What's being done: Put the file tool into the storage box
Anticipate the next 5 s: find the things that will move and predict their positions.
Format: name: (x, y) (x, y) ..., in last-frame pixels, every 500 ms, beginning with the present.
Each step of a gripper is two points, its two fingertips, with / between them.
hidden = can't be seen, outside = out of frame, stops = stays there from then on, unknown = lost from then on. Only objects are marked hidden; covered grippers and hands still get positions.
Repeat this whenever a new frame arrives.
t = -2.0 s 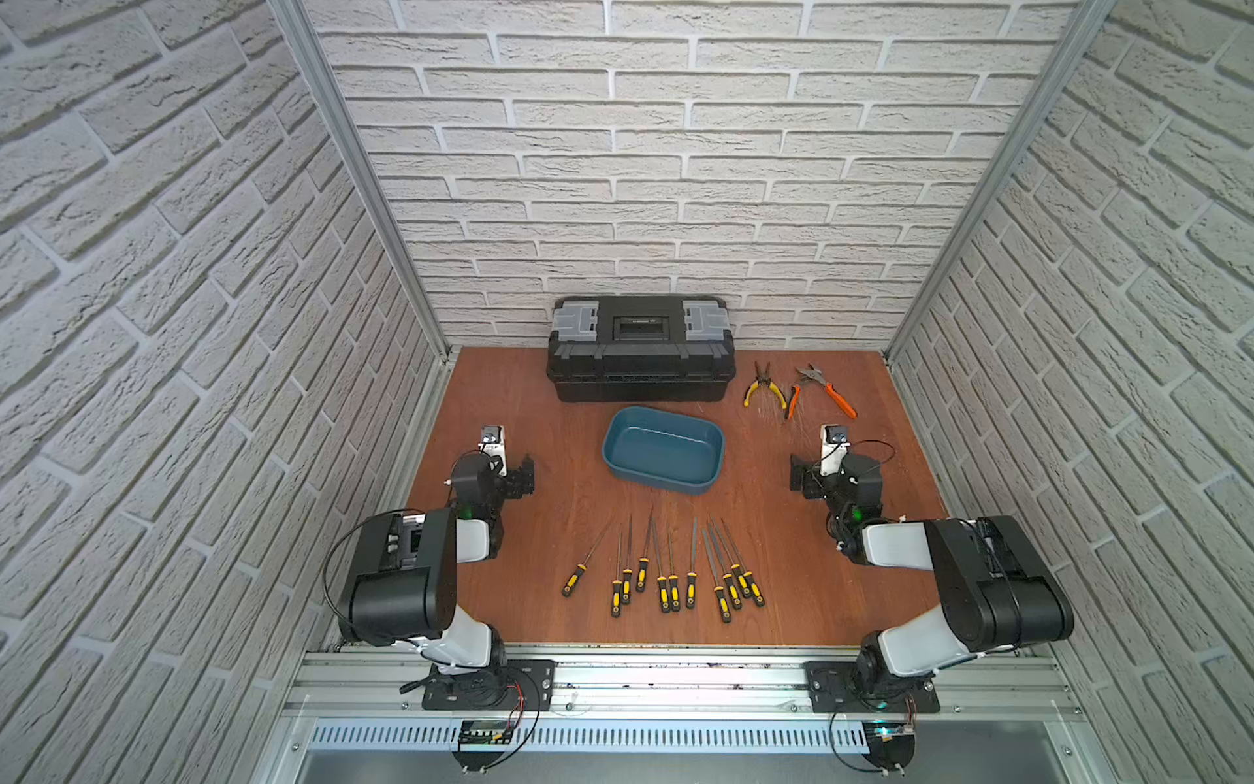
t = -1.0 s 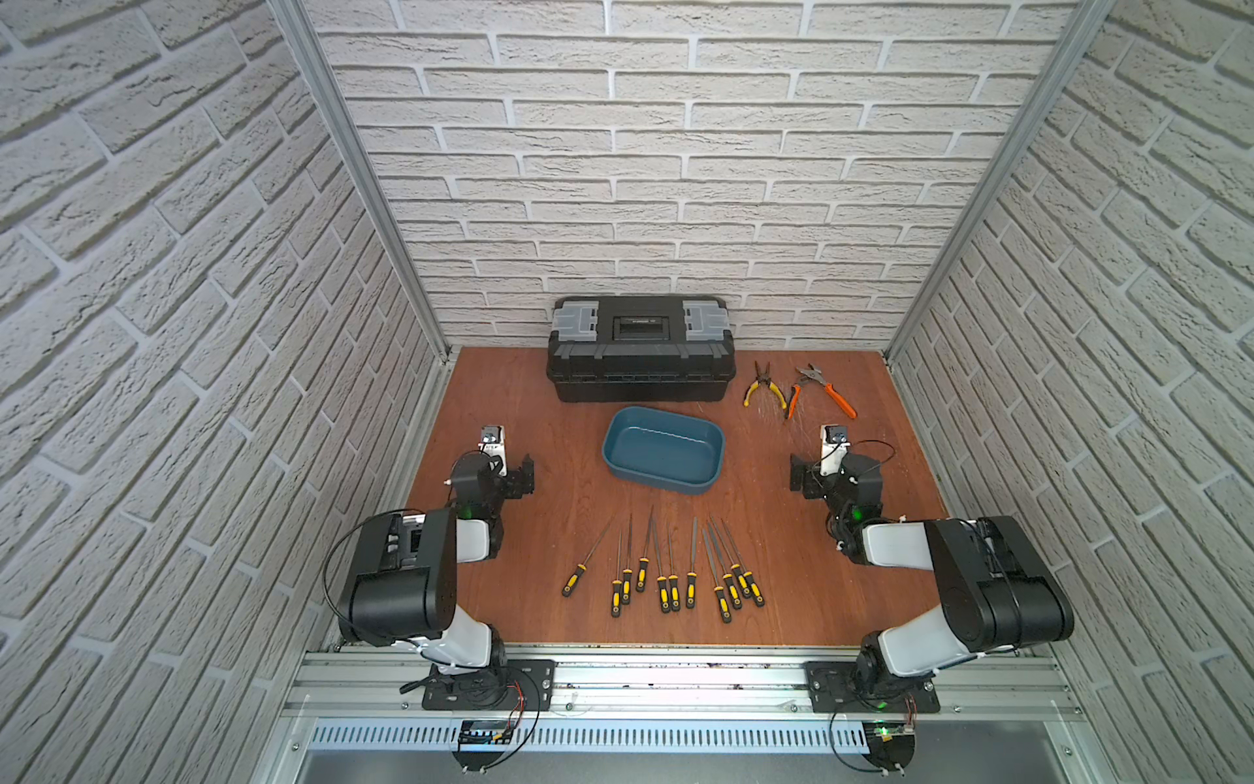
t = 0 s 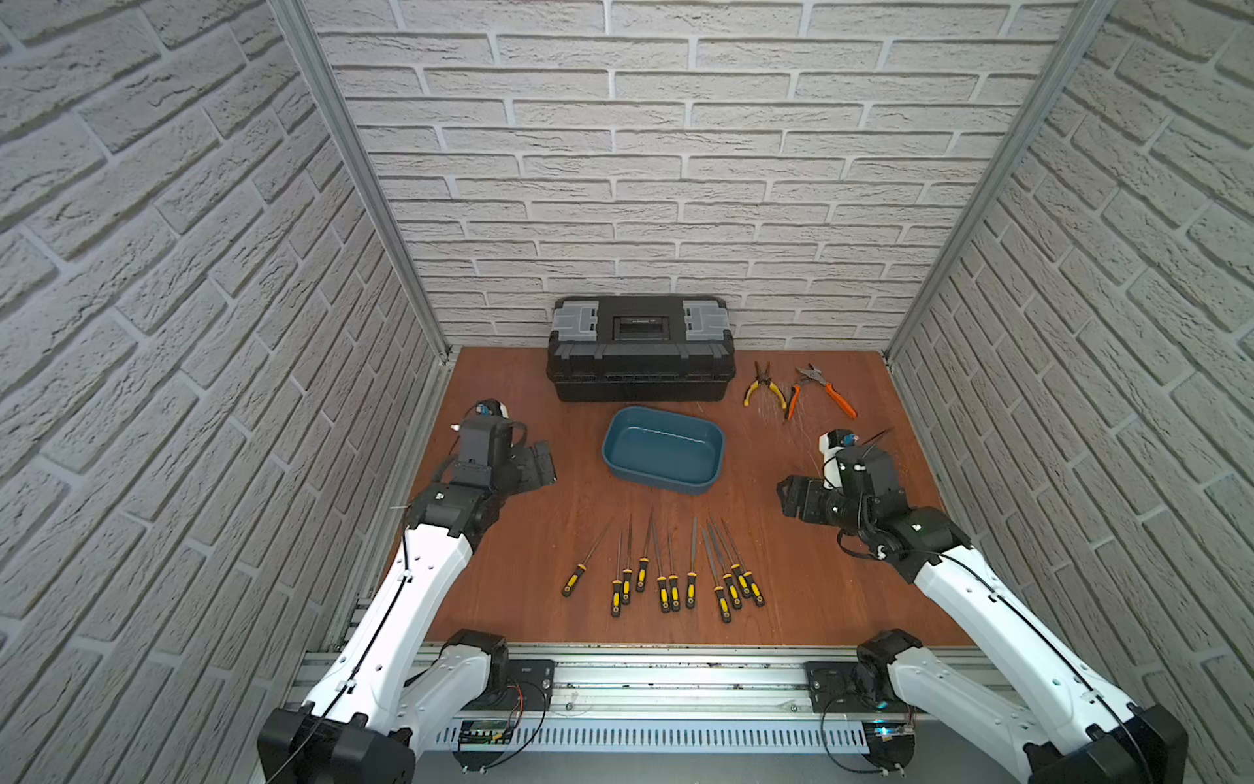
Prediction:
file with yellow-black handle: (745, 570) (745, 570) (745, 570) (745, 570) (745, 570) (745, 570) (746, 569) (760, 555) (760, 536) (719, 494) (668, 448)
left gripper: (549, 447)/(555, 480) (575, 483)/(578, 520) (593, 491)/(595, 528) (599, 480)/(599, 517) (596, 480)/(596, 517) (596, 482)/(596, 520) (596, 482)/(596, 521) (598, 476)/(598, 515) (595, 473)/(595, 514) (586, 448)/(590, 485) (582, 412)/(588, 439)
right gripper: (780, 480)/(784, 514) (756, 522)/(761, 557) (743, 558)/(754, 590) (739, 573)/(755, 600) (743, 578)/(758, 600) (746, 584)/(760, 598) (746, 586)/(757, 596) (758, 579)/(770, 591) (756, 564)/(770, 575) (726, 519)/(739, 531) (679, 460)/(691, 467)

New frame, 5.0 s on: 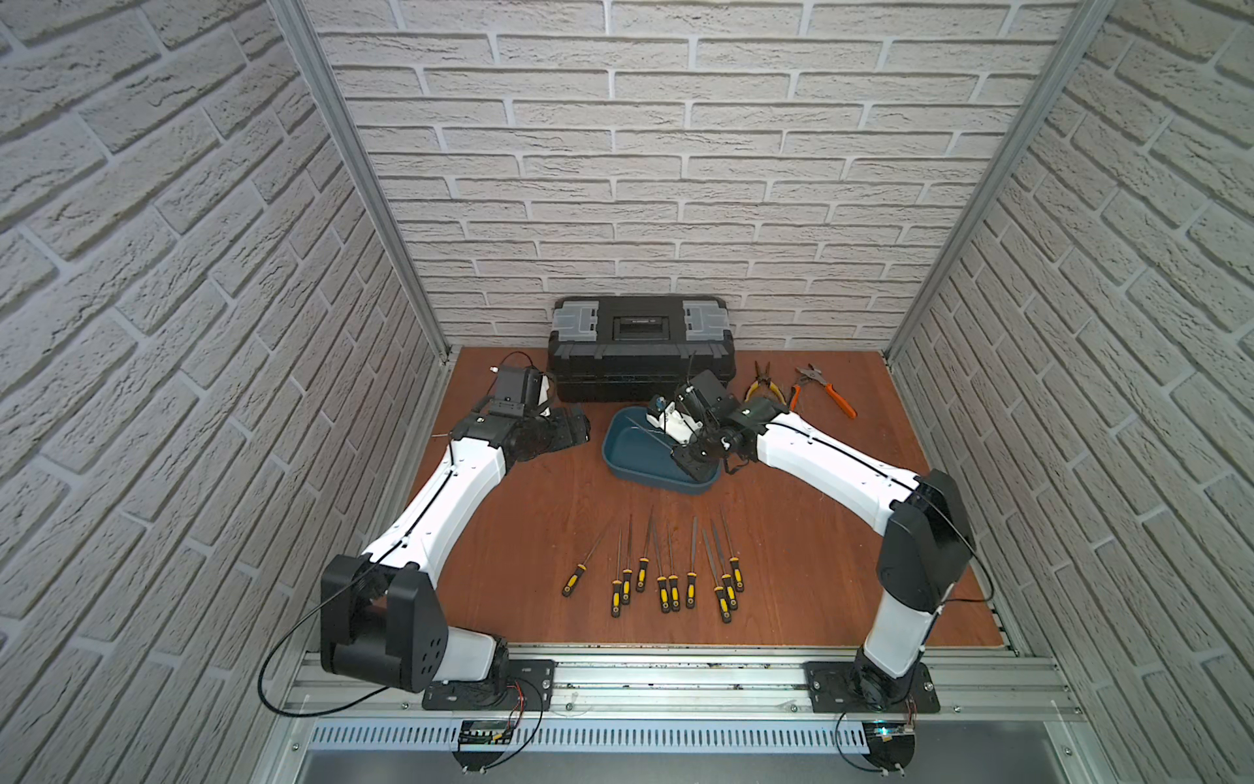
file with yellow-black handle: (668, 447) (660, 464) (654, 472) stops
left gripper: (582, 412)/(588, 439) (589, 417)/(593, 444) (600, 427)/(602, 455) (598, 431)/(600, 461) (600, 463)/(600, 496) (613, 499)/(613, 536) stops
right gripper: (680, 459)/(692, 466) (669, 471)/(682, 478) (662, 476)/(682, 488) (662, 474)/(682, 490) (715, 486)/(733, 510) (754, 545)/(768, 576) (743, 563)/(756, 591) (727, 567)/(745, 586) stops

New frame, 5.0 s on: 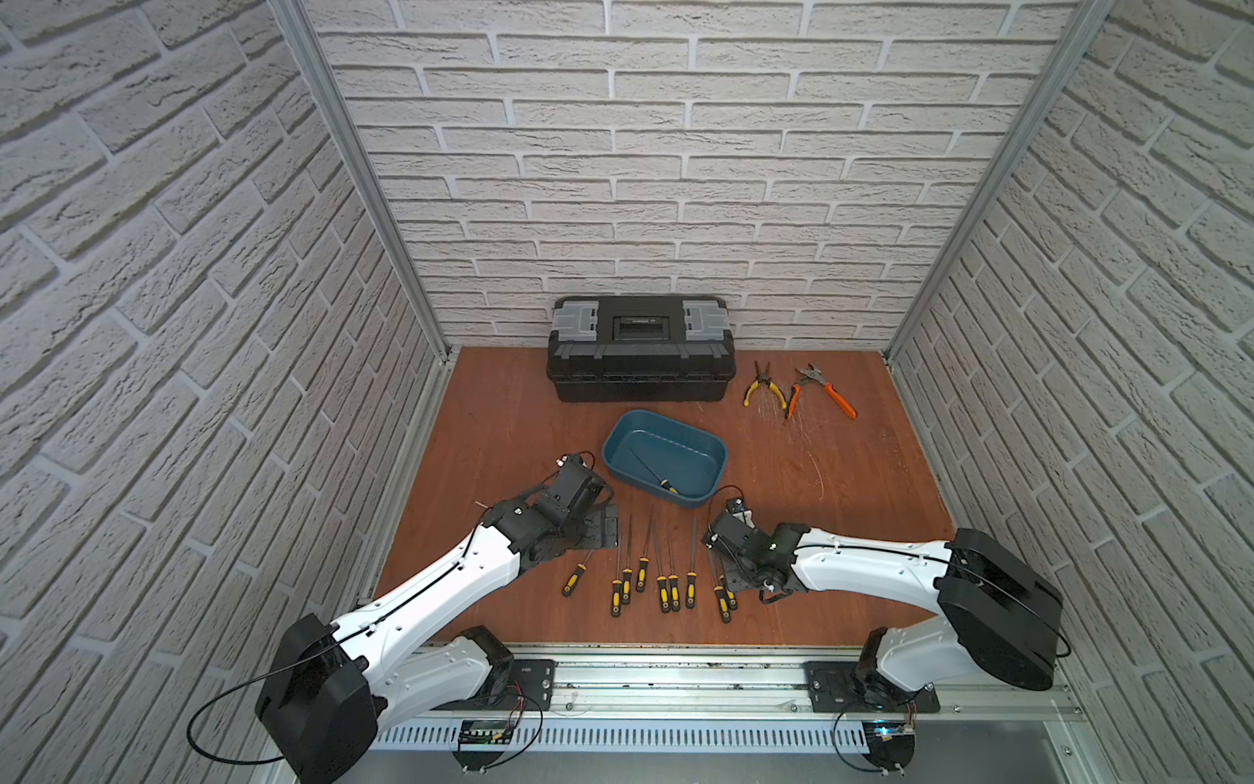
file with yellow-black handle: (731, 559) (748, 547) (759, 526) (746, 491) (696, 453) (667, 451) (662, 468) stops
left gripper: (615, 508)/(615, 545) (631, 499)/(629, 536) (624, 479)/(623, 518) (601, 449)/(603, 486) (593, 436)/(594, 470) (596, 438)/(598, 470) (600, 435)/(602, 466) (599, 443)/(600, 476) (603, 470)/(602, 507) (615, 510)/(614, 549) (621, 532)/(620, 573)
right gripper: (729, 572)/(743, 582) (747, 572)/(759, 582) (756, 555)/(767, 564) (744, 513)/(756, 523) (703, 468)/(715, 477) (677, 462)/(689, 470) (670, 474)/(684, 484) (674, 474)/(693, 492) (700, 492)/(720, 517) (732, 541)/(751, 570) (745, 575)/(762, 606)

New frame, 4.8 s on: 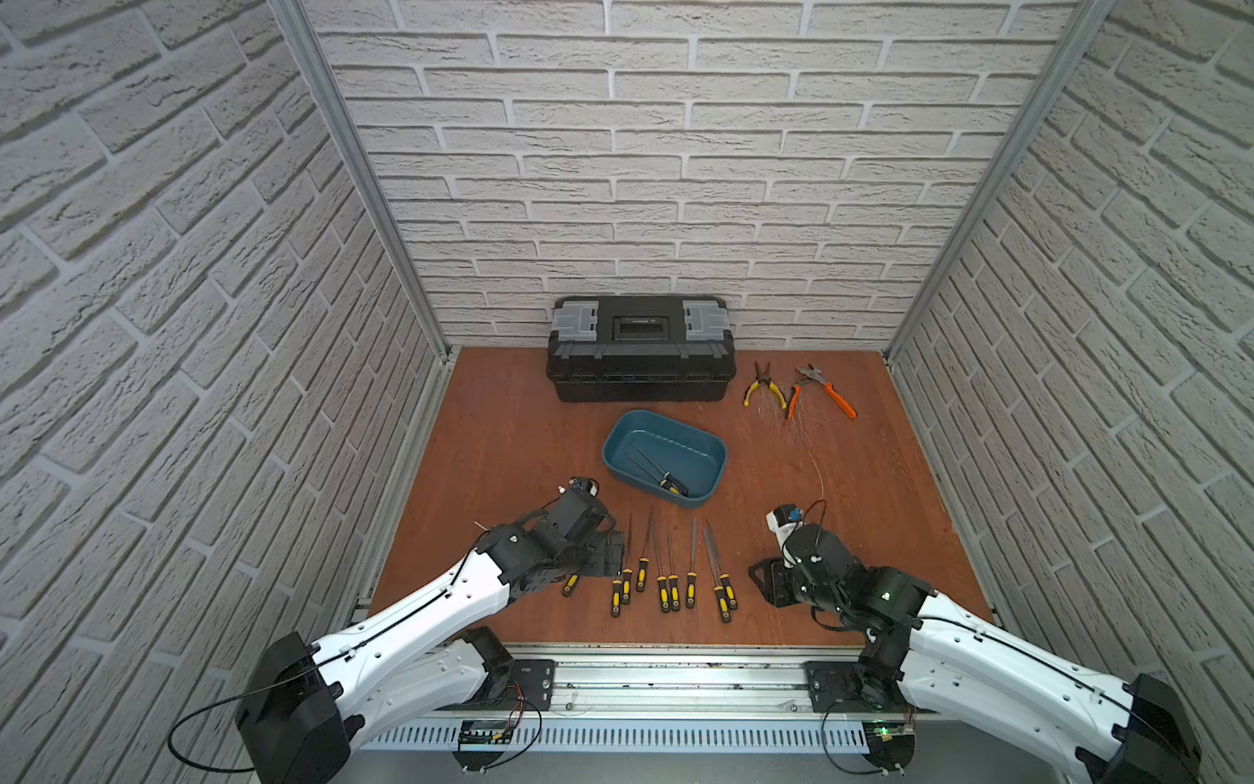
file with yellow-black handle: (723, 570) (723, 570) (723, 570) (723, 566) (737, 570) (737, 572) (737, 566) (748, 547) (732, 496) (694, 462) (666, 453)
left gripper: (623, 533)/(621, 574) (617, 529)/(617, 570) (615, 525)/(615, 566) (623, 521)/(623, 561) (623, 521)/(623, 563) (649, 515)/(643, 555) (614, 488)/(610, 532) (598, 466)/(594, 513) (596, 426)/(595, 467) (602, 421)/(602, 457) (611, 428)/(611, 460)
right gripper: (750, 570)/(770, 602) (737, 582)/(750, 613) (719, 584)/(737, 604) (723, 586)/(737, 600) (747, 590)/(758, 604) (745, 596)/(758, 612) (738, 593)/(750, 605) (751, 581)/(763, 591) (740, 525)/(752, 536) (703, 481)/(715, 491) (675, 464)/(687, 472)

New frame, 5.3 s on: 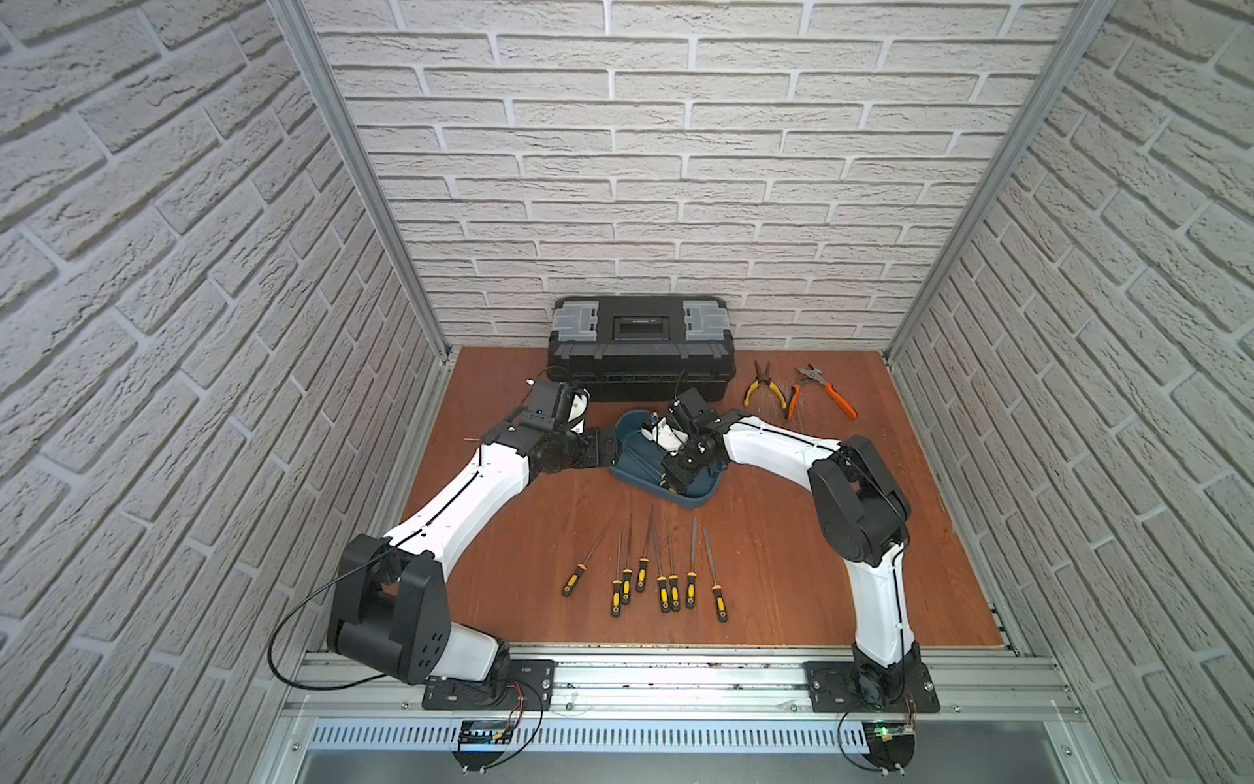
file with yellow-black handle: (715, 584) (715, 584) (715, 584) (715, 584) (715, 584) (715, 584) (715, 584) (716, 583) (721, 573) (738, 556) (737, 532)
left gripper: (617, 435)/(617, 465) (617, 451)/(616, 481) (611, 474)/(609, 510) (605, 514)/(604, 553) (625, 525)/(621, 564) (626, 524)/(624, 563) (629, 517)/(627, 556) (631, 514)/(627, 553) (631, 504)/(629, 543) (627, 494)/(624, 533) (613, 472)/(613, 511)
right gripper: (670, 472)/(682, 480) (662, 474)/(680, 490) (684, 453)/(701, 476) (705, 508)/(723, 537) (713, 564)/(731, 596) (710, 589)/(729, 613) (711, 601)/(730, 619) (712, 603)/(726, 617) (720, 600)/(734, 613) (742, 590)/(756, 602) (744, 568)/(757, 580)

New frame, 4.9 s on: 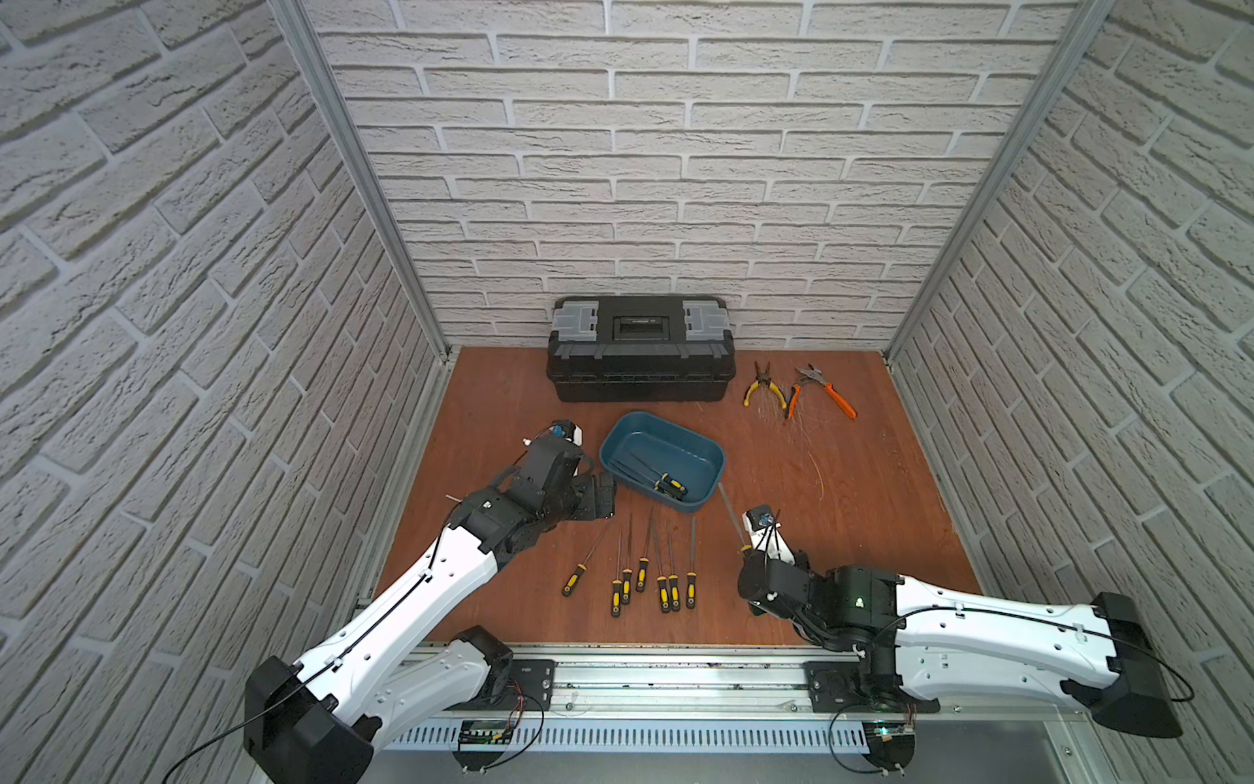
file with yellow-black handle: (743, 539) (714, 506) (682, 465) stops
left gripper: (613, 476)/(613, 515) (610, 453)/(610, 491) (607, 431)/(607, 465) (608, 428)/(608, 459) (610, 436)/(610, 466) (618, 476)/(616, 510) (625, 516)/(621, 553) (622, 523)/(621, 562) stops
right gripper: (749, 576)/(762, 588) (724, 536)/(736, 548) (695, 483)/(707, 494) (679, 465)/(691, 474) (675, 473)/(692, 488) (696, 510)/(711, 532) (717, 547)/(729, 576) (704, 565)/(718, 591) (689, 577)/(705, 595) (681, 585)/(697, 598) (682, 588)/(696, 598)

